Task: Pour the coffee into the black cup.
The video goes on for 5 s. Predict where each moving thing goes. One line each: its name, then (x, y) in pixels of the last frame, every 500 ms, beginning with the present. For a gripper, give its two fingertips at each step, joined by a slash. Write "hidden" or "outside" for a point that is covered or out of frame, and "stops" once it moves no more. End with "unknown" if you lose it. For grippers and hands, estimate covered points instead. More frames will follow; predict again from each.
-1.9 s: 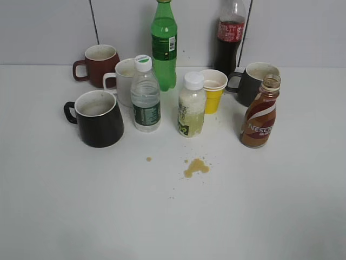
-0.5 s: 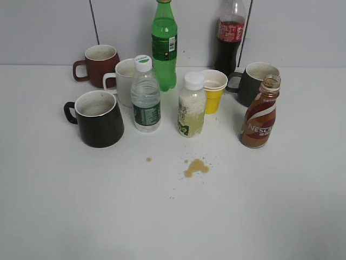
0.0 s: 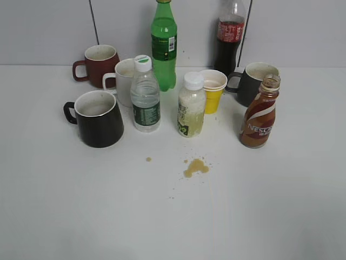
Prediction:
black mug: (97, 118) (97, 118) (97, 118) (97, 118) (97, 118) (97, 118) (98, 114) (106, 112) (107, 111) (110, 110) (107, 112)
robot's left gripper: outside outside outside/(6, 78) (27, 102)/(39, 104) (50, 109)/(64, 114) (64, 105)/(76, 111) (76, 97)/(86, 102) (89, 98)/(98, 102) (88, 94)/(97, 98) (99, 93)/(102, 94) (88, 88)/(89, 88)
robot's right gripper: outside outside (329, 74)/outside (275, 108)/(308, 98) (256, 125)/(286, 116) (256, 119)/(286, 110) (257, 118)/(286, 109) (257, 118)/(286, 109) (258, 118)/(288, 108) (260, 117)/(291, 108) (256, 133)/(286, 125)

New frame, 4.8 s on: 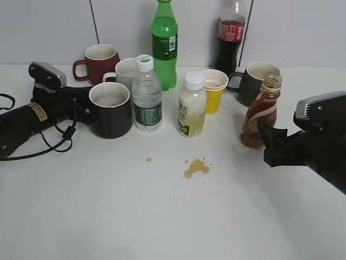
black mug: (109, 110) (103, 116) (96, 123) (109, 130) (130, 136) (154, 137) (161, 138) (168, 140) (171, 144) (170, 145) (169, 147)
brown Nescafe coffee bottle: (260, 113) (260, 112) (260, 112) (259, 110) (252, 99) (233, 76) (225, 80) (216, 83) (213, 86) (212, 88) (211, 89)
robot's left gripper: (97, 92)/(98, 92) (77, 84)/(79, 85) (76, 96)/(78, 97) (92, 105)/(94, 106) (119, 109)/(120, 110) (148, 107)/(149, 108) (157, 105)/(159, 106) (160, 105)/(162, 106) (165, 107)/(166, 109) (164, 110)/(166, 111) (163, 113)/(165, 114)
robot's right gripper: (261, 127)/(293, 118) (250, 141)/(280, 134) (238, 126)/(265, 121) (238, 120)/(260, 117) (238, 110)/(260, 101) (212, 89)/(231, 68) (211, 91)/(223, 65) (212, 85)/(220, 59) stops

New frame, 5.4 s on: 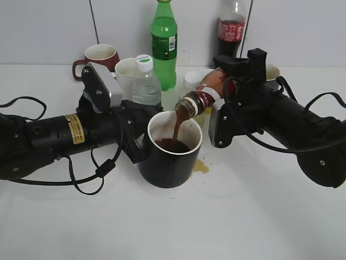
black mug: (169, 148) (169, 148) (169, 148) (167, 145) (146, 131) (125, 116) (101, 112) (91, 113) (95, 115) stops
brown Nescafe coffee bottle: (211, 89) (211, 89) (212, 89) (219, 82) (248, 94) (276, 106) (280, 96) (278, 90) (267, 101) (259, 114) (259, 115)
robot's left gripper: (163, 113)/(165, 115) (163, 113)/(165, 115) (163, 113)/(165, 115) (164, 111)/(165, 112) (158, 97)/(159, 98) (110, 91)/(112, 92) (63, 92)/(64, 93) (72, 102)/(74, 102) (72, 103)/(76, 103) (62, 113)/(74, 114) (42, 111)/(55, 112)
robot's right gripper: (214, 85)/(218, 60) (214, 85)/(218, 59) (214, 85)/(218, 59) (214, 84)/(225, 58) (227, 81)/(250, 64) (249, 120)/(274, 116) (257, 119)/(283, 115) (257, 99)/(283, 97) (245, 119)/(268, 115) (239, 126)/(261, 121) (241, 137)/(268, 131)

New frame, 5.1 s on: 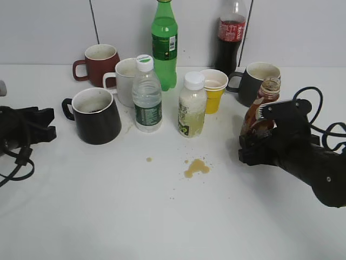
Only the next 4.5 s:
robot's left gripper: (39, 111)/(52, 111) (10, 107)/(25, 109) outside outside stops
robot's right gripper: (243, 139)/(271, 133) (257, 153)/(288, 148) (301, 184)/(334, 170) outside outside outside outside outside stops

